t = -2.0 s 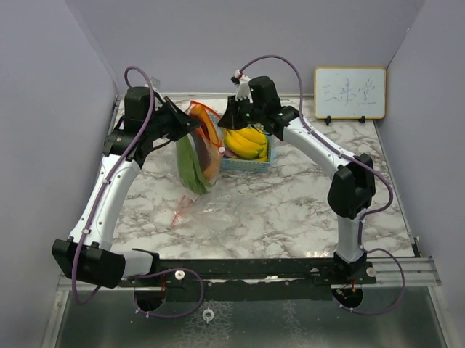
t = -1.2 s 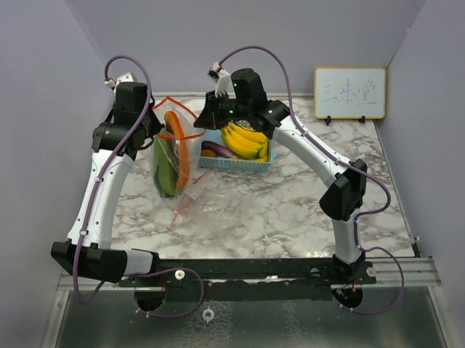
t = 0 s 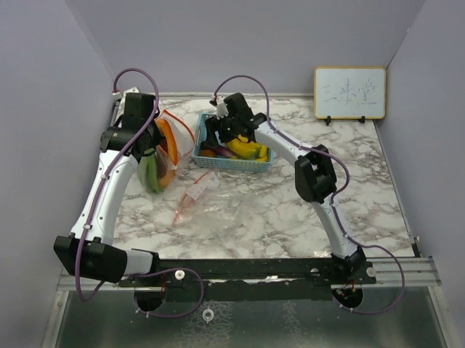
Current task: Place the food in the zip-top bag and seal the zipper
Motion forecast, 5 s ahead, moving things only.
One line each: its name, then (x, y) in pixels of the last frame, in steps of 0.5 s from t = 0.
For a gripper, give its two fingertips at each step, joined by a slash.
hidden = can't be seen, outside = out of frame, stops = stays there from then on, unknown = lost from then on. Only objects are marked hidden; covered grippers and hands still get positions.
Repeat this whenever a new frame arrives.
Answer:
clear zip-top bag with red zipper: (167, 149) (170, 150) (172, 152) (175, 154) (180, 157) (185, 156) (190, 152) (192, 150) (191, 148) (184, 143) (175, 142)
clear zip-top bag with red zipper: (211, 206) (211, 206) (211, 206) (211, 206) (212, 206) (215, 208) (219, 211) stops
blue plastic basket: (234, 144) (239, 147) (244, 150) (248, 153) stops
bunch of yellow bananas: (246, 144) (252, 146) (258, 149) (262, 150) stops
purple eggplant: (219, 150) (227, 151) (235, 152) (234, 141) (213, 122) (191, 124) (193, 130) (199, 136) (206, 146) (198, 141) (191, 138)
brown kiwi: (208, 154) (217, 157) (226, 161) (229, 160) (226, 155) stops
orange papaya slice: (167, 152) (171, 152) (174, 153) (178, 156) (183, 158) (189, 157) (193, 154) (195, 152) (193, 151) (185, 146) (176, 144)
green leafy vegetable: (150, 169) (154, 169) (158, 169) (161, 171) (164, 172) (172, 169) (178, 167) (180, 167) (178, 166) (169, 163) (161, 163)
robot's left gripper: (154, 138)/(154, 138) (155, 138)/(155, 138) (156, 138)/(157, 138) (166, 140)/(166, 140) (173, 140)/(173, 140) (180, 137)/(180, 137) (185, 134)/(185, 134) (186, 133)/(186, 133) (186, 133)/(186, 133) (171, 124)/(172, 124) (166, 124)/(166, 124)
robot's right gripper: (206, 145)/(219, 139) (208, 146)/(223, 139) (231, 148)/(237, 145) (228, 136)/(236, 134) (209, 110)/(216, 109) (179, 122)/(186, 121) (188, 123)/(195, 121) (189, 137)/(203, 132) (213, 105)/(234, 102) (219, 131)/(236, 128) (217, 157)/(235, 153)

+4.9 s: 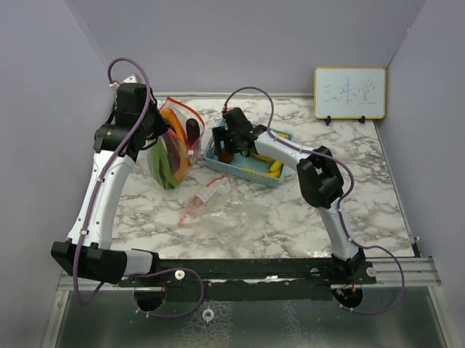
clear zip-top bag with red zipper: (175, 142) (177, 143) (186, 149) (199, 153) (204, 151) (205, 146) (207, 148) (209, 149) (213, 150) (216, 149) (203, 149)
clear zip-top bag with red zipper: (222, 212) (222, 212) (224, 214) (228, 219) (232, 223) (235, 225) (235, 225) (235, 225) (234, 228) (233, 232) (233, 232)
purple eggplant: (191, 138) (193, 139) (202, 147) (213, 155) (213, 156) (212, 154) (214, 155) (215, 156) (217, 153) (218, 146) (205, 144)
brown kiwi: (226, 154) (226, 148) (217, 123) (211, 128) (214, 134) (216, 136) (217, 138) (219, 141) (221, 157) (222, 170) hidden
orange papaya slice: (176, 144) (178, 145) (189, 150) (204, 155) (209, 152) (210, 147) (213, 149) (216, 151) (221, 155) (227, 156) (210, 152)
green leafy vegetable: (161, 163) (162, 164) (172, 167) (187, 169) (193, 167) (195, 163) (197, 164) (200, 165) (206, 165) (214, 162) hidden
robot's left gripper: (166, 124)/(166, 124) (166, 125)/(166, 124) (181, 133)/(181, 133) (196, 133)/(196, 133) (200, 137)/(200, 137) (205, 127)/(205, 127) (207, 125)/(207, 125) (208, 128)/(208, 128) (194, 136)/(213, 127) (178, 129)/(196, 134) (197, 135)/(217, 141)
robot's right gripper: (216, 153)/(234, 149) (222, 155)/(235, 152) (210, 121)/(221, 114) (201, 142)/(209, 136) (200, 145)/(215, 131) (214, 149)/(221, 131) (212, 156)/(216, 146) (214, 149)/(214, 148) (215, 150)/(216, 149) (206, 123)/(207, 123) (202, 112)/(203, 112)

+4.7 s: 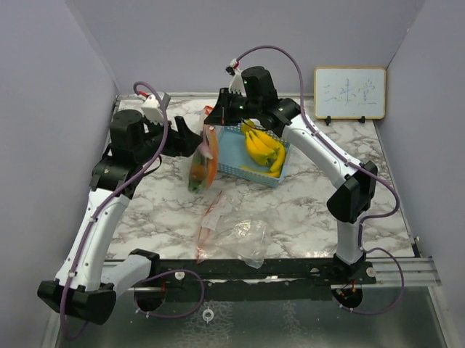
clear zip-top bag with red zipper: (203, 152) (204, 147) (205, 142) (207, 143) (208, 144) (207, 140) (206, 135) (218, 162) (227, 180) stops
clear zip-top bag with red zipper: (233, 232) (233, 232) (233, 232) (233, 232) (233, 232) (233, 232) (233, 232) (236, 239) (239, 246) stops
purple eggplant: (204, 146) (206, 142) (207, 139) hidden hidden hidden (204, 138) (215, 163) (223, 180) stops
brown kiwi: (198, 173) hidden hidden hidden hidden hidden (194, 156) (195, 177) (197, 189) (201, 192) (202, 193)
orange papaya slice: (211, 155) (209, 150) (208, 147) (207, 148) (207, 149) (209, 147) (211, 145) (216, 174) (219, 192) (222, 193) (223, 194)
green leafy vegetable: (195, 168) hidden hidden hidden hidden hidden (195, 162) (198, 185) (199, 197) (203, 200) (203, 202)
robot's left gripper: (185, 134)/(203, 138) (185, 129)/(208, 135) (186, 125)/(207, 136) (200, 118)/(216, 128) (208, 124)/(208, 124) (209, 126)/(210, 127) (198, 104)/(199, 104) (213, 133)/(213, 133) (224, 156)/(224, 156) (229, 158)/(229, 158) (230, 159)/(230, 159)
robot's right gripper: (205, 122)/(206, 122) (204, 114)/(205, 114) (205, 113)/(206, 113) (204, 113)/(205, 113) (206, 114)/(207, 114) (219, 102)/(226, 102) (238, 116)/(241, 104) (246, 117)/(248, 99) (248, 147)/(245, 133) (235, 157)/(231, 146) (232, 153)/(228, 141)

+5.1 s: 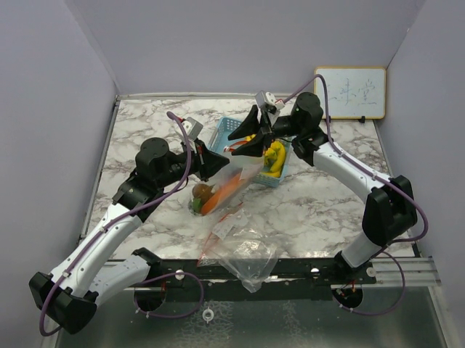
clear zip-top bag with red zipper: (227, 181) (233, 180) (239, 178) (236, 183) (232, 184) (230, 185) (230, 185) (230, 185) (226, 184) (217, 181) (198, 171)
purple eggplant: (225, 181) (231, 179) (237, 177) (235, 182) (230, 184) (228, 185) (227, 186) (227, 186) (224, 189) (213, 187) (196, 178)
brown kiwi: (201, 192) (205, 189) (209, 185) (211, 192) (206, 195) (203, 196) (203, 196) (203, 196) (197, 194) (185, 189) (176, 185)
orange papaya slice: (223, 193) (228, 189) (233, 186) (232, 191) (228, 194) (226, 195) (225, 196) (225, 196) (220, 195) (208, 191) (196, 181)
green leafy vegetable: (202, 201) (207, 196) (212, 192) (213, 201) (207, 203) (204, 204) (204, 204) (204, 204) (199, 203) (187, 198) (179, 192)
robot's left gripper: (230, 160)/(230, 160) (229, 161)/(229, 161) (224, 152)/(234, 160) (236, 156)/(239, 160) (235, 159)/(235, 159) (232, 162)/(232, 162) (232, 162)/(232, 162) (231, 162)/(231, 162) (226, 162)/(226, 162) (211, 153)/(211, 153) (203, 145)/(203, 146)
robot's right gripper: (231, 152)/(228, 139) (234, 162)/(232, 158) (236, 156)/(236, 155) (238, 159)/(237, 157) (238, 158)/(236, 152) (236, 154)/(232, 144) (229, 159)/(224, 151) (226, 157)/(225, 155) (225, 157)/(225, 155) (243, 158)/(243, 156) (255, 151)/(256, 149)

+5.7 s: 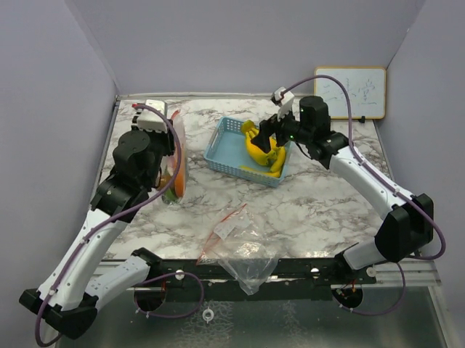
clear zip-top bag with red zipper: (173, 158) (192, 167) stops
clear zip-top bag with red zipper: (240, 249) (240, 249) (240, 249) (248, 240) (251, 197) (252, 165) (254, 166) (255, 165) (249, 163) (226, 148) (235, 154)
purple eggplant: (171, 165) (187, 161) (187, 161) (187, 161) (187, 161) (187, 161) (187, 161) hidden hidden (187, 161) (187, 161)
brown kiwi: (163, 181) (198, 181) stops
orange papaya slice: (179, 167) (195, 165) stops
green leafy vegetable: (168, 183) (182, 179) stops
robot's left gripper: (158, 124)/(171, 126) (150, 121)/(181, 119) (166, 123)/(194, 124) (170, 130)/(196, 134) (203, 139)/(213, 144) (218, 136)/(224, 142) (224, 147)/(227, 155) (223, 157)/(226, 166) (225, 161)/(225, 161) (206, 145)/(206, 145) (215, 150)/(216, 150)
robot's right gripper: (251, 140)/(268, 126) (236, 197)/(252, 180) (239, 219)/(259, 210) (241, 207)/(242, 206) (247, 148)/(247, 146) (246, 151)/(246, 149) (244, 152)/(245, 151) (240, 147)/(240, 145) (240, 140)/(240, 138) (244, 128)/(259, 105) (223, 129)/(230, 112)

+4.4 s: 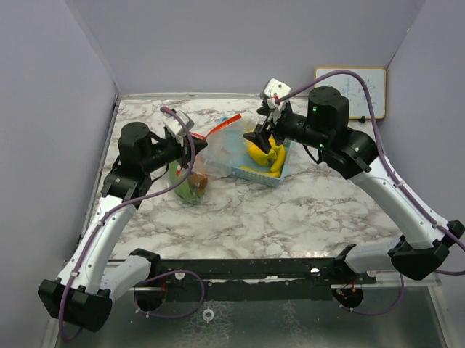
clear zip-top bag with red zipper: (224, 147) (235, 154) (237, 156) (232, 150) (226, 142) (225, 136) (227, 131) stops
robot's left gripper: (208, 142)/(208, 143) (213, 150)/(213, 150) (217, 153)/(217, 154) (218, 144)/(218, 144) (200, 118)/(205, 123) (191, 90)/(197, 93) (226, 127)/(230, 125) (221, 116)/(226, 110) (225, 115)/(228, 110) (226, 115)/(226, 115) (231, 122)/(231, 122)
robot's right gripper: (244, 134)/(257, 111) (226, 124)/(236, 105) (221, 156)/(223, 141) (224, 157)/(224, 155) (234, 138)/(235, 137) (240, 131)/(241, 130) (241, 130)/(242, 128) (248, 126)/(249, 124) (238, 132)/(240, 131) (234, 139)/(247, 124) (234, 129)/(247, 112)

